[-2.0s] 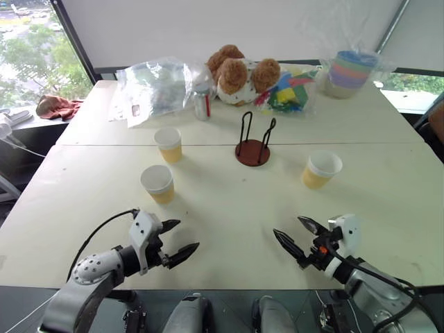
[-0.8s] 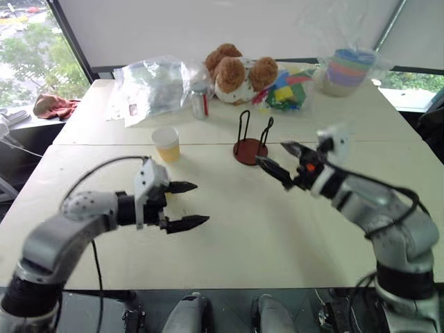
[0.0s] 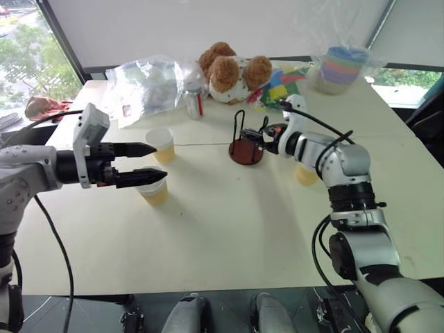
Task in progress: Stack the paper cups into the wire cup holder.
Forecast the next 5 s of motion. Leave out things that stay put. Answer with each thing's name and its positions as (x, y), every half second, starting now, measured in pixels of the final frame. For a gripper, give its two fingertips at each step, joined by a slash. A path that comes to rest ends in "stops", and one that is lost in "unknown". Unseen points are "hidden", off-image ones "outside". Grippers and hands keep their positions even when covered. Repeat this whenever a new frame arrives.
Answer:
wire cup holder with wooden base: (247, 142) (245, 137) (242, 158) (243, 174) stops
yellow and white paper cup: (312, 167) (312, 167) (313, 167) (314, 167) (314, 167) (312, 166) (299, 153) (282, 137) (265, 120) (258, 136) (246, 171)
left gripper: (157, 149)/(168, 173) (160, 143)/(171, 167) (170, 149)/(178, 175) (178, 155)/(184, 183) (182, 161)/(185, 188) (203, 170)/(201, 203) (202, 167)/(201, 199) (198, 163)/(199, 195) (194, 159)/(196, 190) (194, 157)/(197, 189) (191, 154)/(196, 186)
right gripper: (261, 129)/(240, 132) (250, 124)/(243, 126) (247, 147)/(241, 150) (246, 164)/(241, 169) (263, 178)/(241, 191) (319, 162)/(304, 187) (307, 145)/(296, 167) (290, 131)/(280, 150) (273, 118)/(265, 133) (265, 134)/(258, 148) (251, 135)/(259, 160)

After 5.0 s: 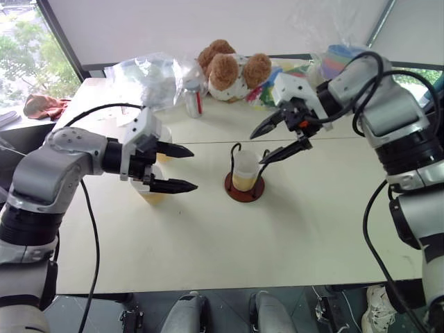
yellow and white paper cup: (149, 185) (149, 185) (149, 184) (149, 183) (170, 133) (252, 132) (258, 148) (253, 162) (252, 166) (255, 166) (255, 166)
yellow and white paper cup: (159, 144) (159, 144) (159, 144) (159, 144) (169, 141) (164, 141) (166, 141) (163, 141) (163, 141) (166, 140) (166, 139)
left gripper: (194, 155)/(198, 187) (154, 152)/(157, 185) (137, 173)/(136, 201) (154, 183)/(155, 194) (173, 130)/(176, 137) (249, 133)/(250, 144) (261, 145)/(255, 157) (263, 108)/(252, 136) (211, 96)/(207, 128) (170, 115)/(172, 145) (172, 135)/(174, 149)
right gripper: (250, 138)/(259, 163) (253, 133)/(260, 160) (243, 180)/(248, 208) (240, 176)/(239, 201) (271, 157)/(266, 179) (310, 153)/(298, 172) (316, 151)/(300, 168) (310, 144)/(294, 163) (282, 148)/(271, 173) (260, 163)/(252, 190) (261, 162)/(254, 189)

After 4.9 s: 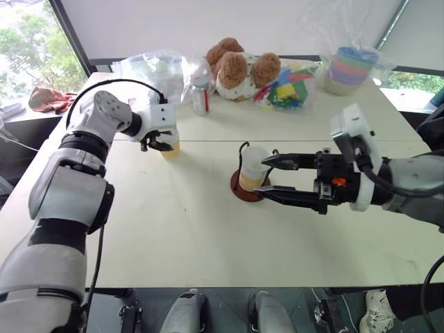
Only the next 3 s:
yellow and white paper cup: (166, 140) (164, 135) (257, 86) (258, 124) (259, 162) stops
left gripper: (172, 135)/(174, 149) (169, 140)/(171, 145) (248, 81)/(255, 99) (255, 108)/(250, 130) (262, 135)/(245, 161) (215, 121)/(220, 144) (176, 116)/(201, 132)
right gripper: (261, 162)/(253, 189) (264, 161)/(257, 188) (322, 142)/(308, 164) (327, 146)/(311, 168) (333, 151)/(315, 171) (337, 147)/(317, 158) (339, 146)/(318, 150)

